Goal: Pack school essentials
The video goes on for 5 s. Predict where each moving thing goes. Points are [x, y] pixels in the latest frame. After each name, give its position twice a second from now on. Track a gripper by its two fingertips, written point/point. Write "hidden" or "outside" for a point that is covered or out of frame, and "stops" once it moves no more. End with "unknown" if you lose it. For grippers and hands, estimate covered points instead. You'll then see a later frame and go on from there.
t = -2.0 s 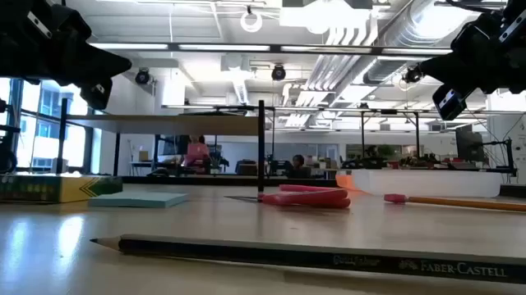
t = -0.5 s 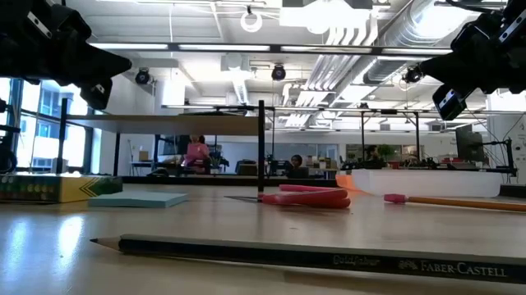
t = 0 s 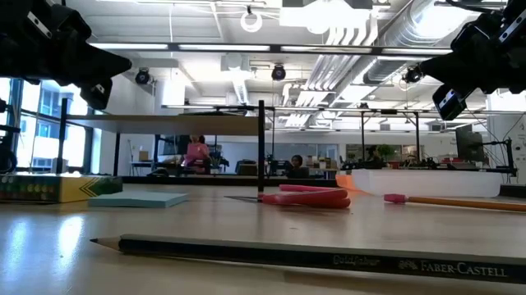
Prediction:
robot's right gripper: [421, 70]/[421, 70] [421, 70]/[421, 70] [421, 70]/[421, 70] [421, 70]/[421, 70] [419, 71]/[419, 71] [419, 71]/[419, 71] [413, 75]/[413, 75] [413, 75]/[412, 75] [411, 60]/[411, 60] [415, 35]/[415, 35] [420, 50]/[420, 50]

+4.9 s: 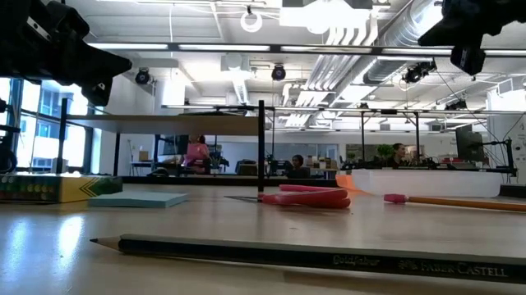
robot's right gripper: [419, 46]/[419, 46] [430, 70]/[430, 70] [428, 104]/[428, 104] [392, 132]/[401, 140] [383, 131]/[391, 138] [378, 130]/[385, 136] [384, 168]/[394, 171] [391, 201]/[400, 199] [398, 209]/[404, 207] [403, 207]/[405, 207] [385, 200]/[387, 200]

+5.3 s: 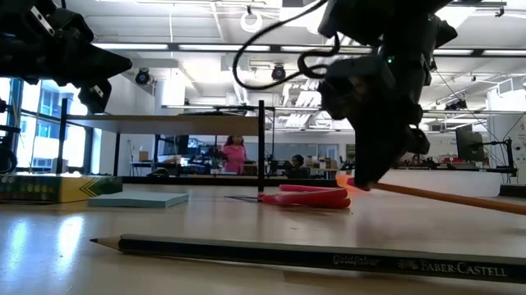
orange pencil with pink eraser: [442, 197] [403, 139] [375, 102] [399, 125] [417, 147] [420, 161] [423, 171] hidden hidden hidden hidden
robot's left gripper: [130, 64]/[130, 64] [130, 64]/[130, 64] [131, 65]/[131, 65] [132, 65]/[132, 65] [132, 66]/[132, 66] [133, 66]/[133, 66] [133, 64]/[133, 64] [135, 61]/[135, 60] [140, 75]/[138, 57] [141, 85]/[140, 56] [137, 48]/[135, 17]
robot's right gripper: [358, 185]/[360, 186] [320, 104]/[321, 105] [334, 67]/[335, 68] [359, 95]/[359, 95] [363, 134]/[364, 134] [366, 154]/[366, 154] [372, 164]/[372, 164] [369, 162]/[372, 162] [362, 124]/[368, 127] [364, 93]/[370, 99] [364, 90]/[371, 97]

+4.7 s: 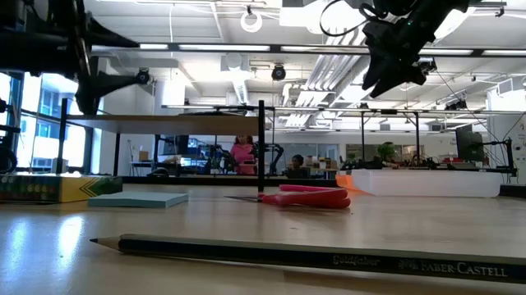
robot's left gripper: [141, 73]/[140, 43] [134, 50]/[136, 21] [123, 57]/[138, 33] [91, 101]/[120, 88] [75, 118]/[109, 111] [76, 119]/[110, 113] [86, 119]/[121, 113] [100, 116]/[137, 106] [106, 116]/[139, 106] [86, 117]/[118, 109] [73, 121]/[111, 114]

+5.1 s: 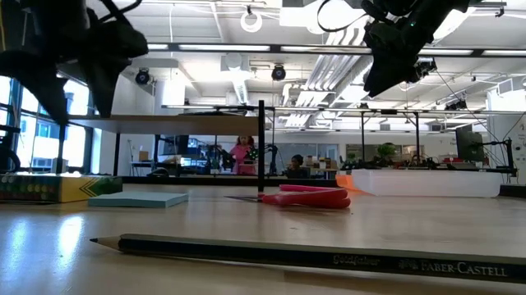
yellow and green crayon box: [59, 188] [59, 188] [59, 188] [59, 188] [59, 188] [60, 188] [66, 187] [83, 166] [119, 132] [160, 95] [195, 67]
robot's left gripper: [65, 129]/[105, 121] [48, 152]/[100, 145] [46, 161]/[102, 156] [39, 173]/[97, 174] [39, 188]/[97, 192] [44, 195]/[97, 201] [52, 195]/[95, 200] [70, 175]/[106, 175] [111, 146]/[134, 135] [155, 112]/[165, 95] [200, 80]/[210, 60]

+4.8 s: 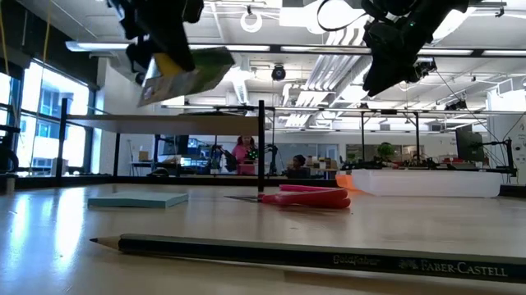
yellow and green crayon box: [184, 74] [210, 56] [215, 55] [215, 55] [215, 54] [214, 54] [213, 51] [213, 51] [212, 54] [214, 54] [225, 48]
robot's left gripper: [186, 91]/[196, 71] [208, 74]/[218, 53] [211, 73]/[221, 55] [213, 72]/[219, 56] [215, 70]/[217, 58] [215, 69]/[214, 59] [219, 66]/[213, 60] [219, 64]/[212, 62] [218, 65]/[212, 63] [218, 64]/[213, 64] [226, 57]/[225, 56]
robot's right gripper: [365, 91]/[369, 96] [364, 91]/[369, 96] [348, 77]/[354, 85] [317, 14]/[320, 30] outside outside outside/[267, 7] [229, 9]/[244, 45] [231, 13]/[246, 49] [243, 19]/[259, 52] [240, 25]/[256, 57]

